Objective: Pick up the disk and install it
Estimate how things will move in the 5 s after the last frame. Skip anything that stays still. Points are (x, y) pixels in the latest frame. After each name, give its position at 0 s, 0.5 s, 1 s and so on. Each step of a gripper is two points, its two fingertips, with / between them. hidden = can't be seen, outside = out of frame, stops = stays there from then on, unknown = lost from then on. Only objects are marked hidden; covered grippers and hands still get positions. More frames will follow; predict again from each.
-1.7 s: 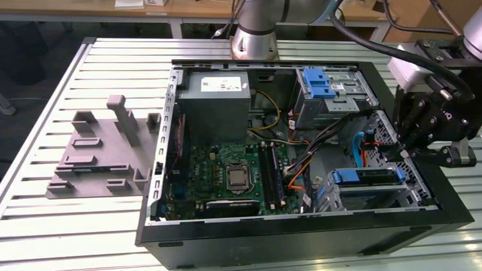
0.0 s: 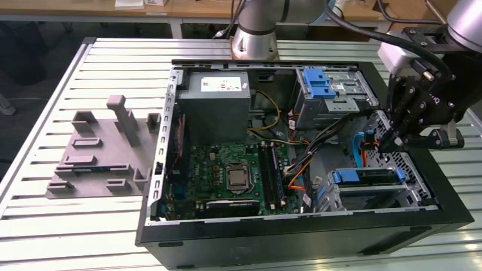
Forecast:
black robot gripper: (376, 143)/(380, 151) (374, 143)/(378, 151) (373, 143)/(377, 151) (371, 142)/(376, 150) (371, 142)/(375, 148) (372, 142)/(374, 146) (373, 150)/(375, 154) (374, 157)/(376, 161) stops

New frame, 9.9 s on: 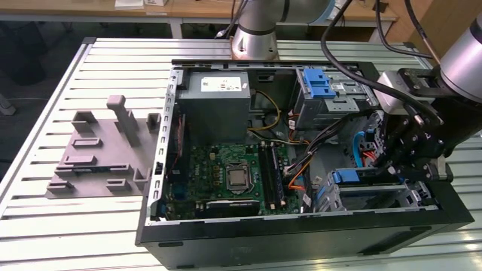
black robot gripper: (374, 168)/(376, 172) (376, 165)/(379, 168) (378, 162)/(380, 166) (378, 162)/(380, 166) (378, 162)/(380, 166) (378, 162)/(380, 166) (374, 161)/(377, 167) (372, 159)/(375, 167) (372, 157)/(377, 165) (370, 156)/(374, 163) (365, 154)/(370, 162)

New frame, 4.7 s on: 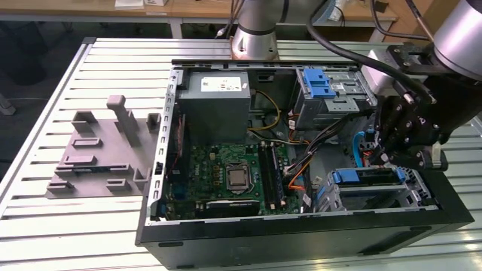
black robot gripper: (367, 156)/(371, 163) (366, 153)/(371, 160) (369, 149)/(374, 157) (370, 144)/(375, 151) (368, 138)/(373, 146) (364, 133)/(369, 141) (362, 127)/(367, 135) stops

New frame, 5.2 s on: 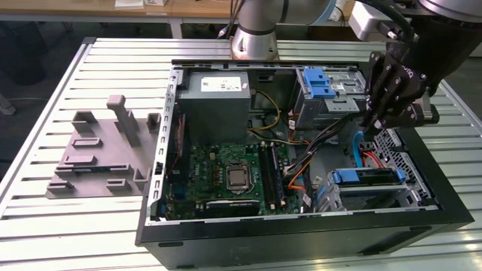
black robot gripper: (361, 126)/(365, 135) (361, 126)/(365, 134) (360, 128)/(364, 136) (358, 132)/(362, 140) (358, 134)/(362, 141) (358, 136)/(361, 141) (359, 138)/(361, 142) (359, 141)/(361, 145) (359, 144)/(361, 147) (359, 146)/(361, 150) (359, 149)/(361, 153)

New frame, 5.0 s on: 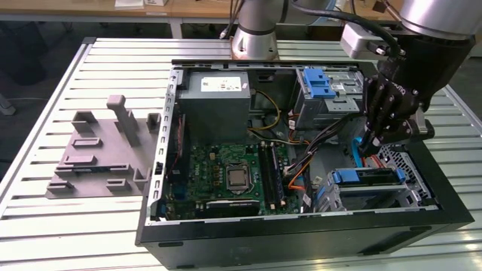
black robot gripper: (359, 149)/(361, 153) (359, 150)/(361, 153) (358, 150)/(361, 154) (358, 151)/(360, 155) (358, 151)/(360, 155) (359, 154)/(361, 158) (360, 157)/(363, 161) (362, 160)/(364, 164) (363, 163)/(365, 167) stops

